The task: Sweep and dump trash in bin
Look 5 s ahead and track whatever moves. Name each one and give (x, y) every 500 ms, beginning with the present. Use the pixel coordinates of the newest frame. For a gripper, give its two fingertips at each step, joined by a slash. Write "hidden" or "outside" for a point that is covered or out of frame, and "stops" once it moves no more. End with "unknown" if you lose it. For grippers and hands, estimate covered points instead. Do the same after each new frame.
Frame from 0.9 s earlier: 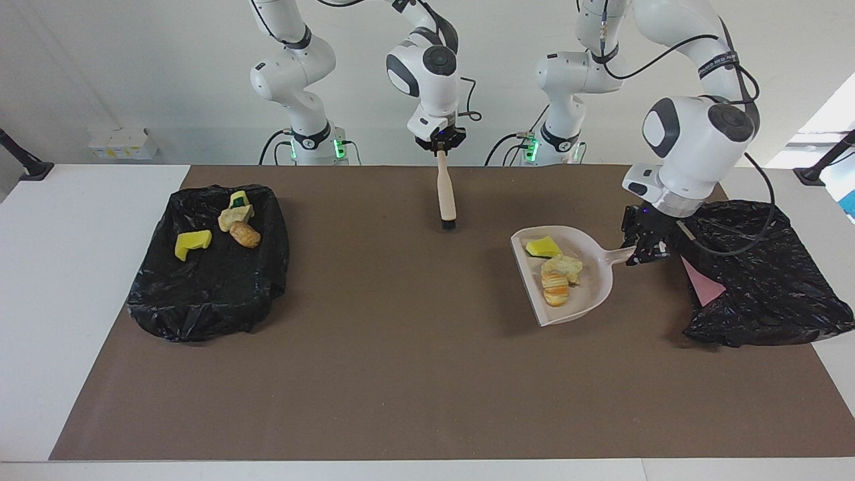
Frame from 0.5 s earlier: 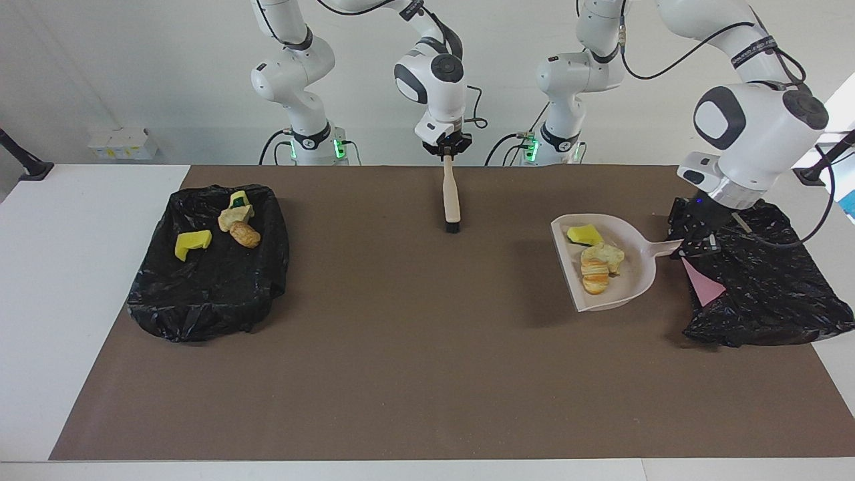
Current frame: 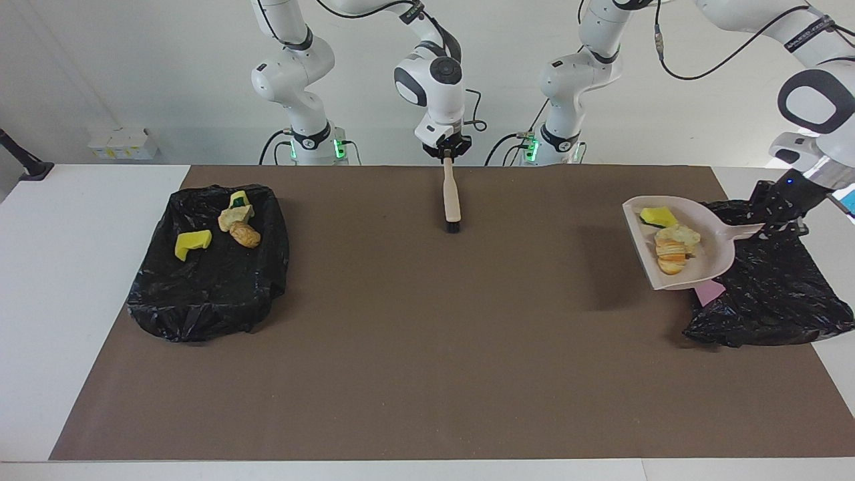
pale pink dustpan: (681, 240) (755, 238) (785, 245) (808, 243) (812, 229) (783, 226) (701, 237) (622, 251) (571, 269) (530, 290) (489, 307)
yellow sponge piece: (657, 216) (726, 214) (753, 222) (763, 228) (751, 236) (759, 244) hidden (759, 244) stops
pale yellowish crumpled lump: (679, 238) (752, 233) (777, 242) (758, 255) (728, 243) stops
orange striped bread piece: (671, 255) (746, 253) (772, 265) (750, 283) (737, 287) stops
robot's left gripper: (748, 229)/(755, 240) (827, 214)/(837, 225) outside outside outside outside (752, 179)/(766, 188) (648, 189)/(663, 195) (582, 207)/(597, 210) (527, 232)/(541, 234) (483, 255)/(496, 256)
robot's right gripper: (444, 162)/(452, 161) (440, 164)/(454, 163) (430, 178)/(456, 177) (388, 183)/(425, 184) (298, 179)/(341, 179) (253, 155)/(301, 160) (229, 160)/(278, 166) (229, 160)/(279, 165) (229, 159)/(279, 165) (227, 166)/(279, 170) (223, 163)/(274, 166)

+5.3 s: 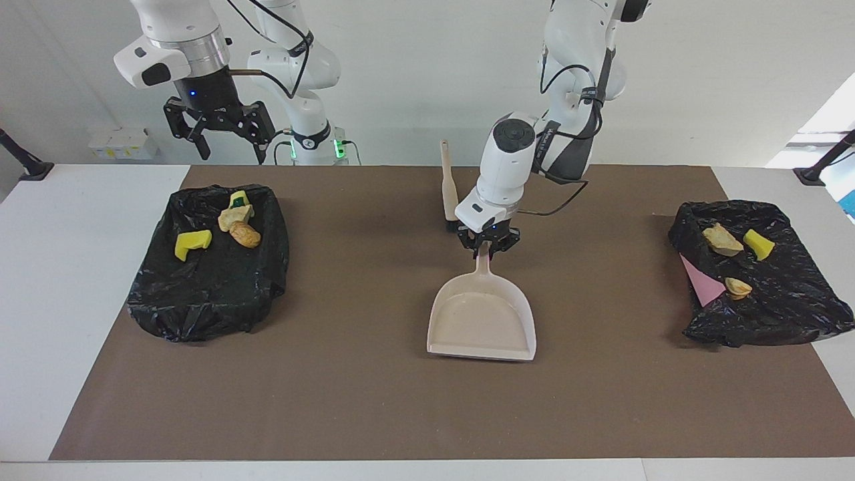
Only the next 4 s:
robot's left gripper: (476, 258)/(488, 259) (459, 264)/(475, 265) (467, 251)/(503, 251) (551, 260)/(590, 256) (626, 248)/(666, 247) (650, 229)/(694, 230) (650, 198)/(695, 200) (645, 185)/(691, 187) (651, 170)/(696, 172)

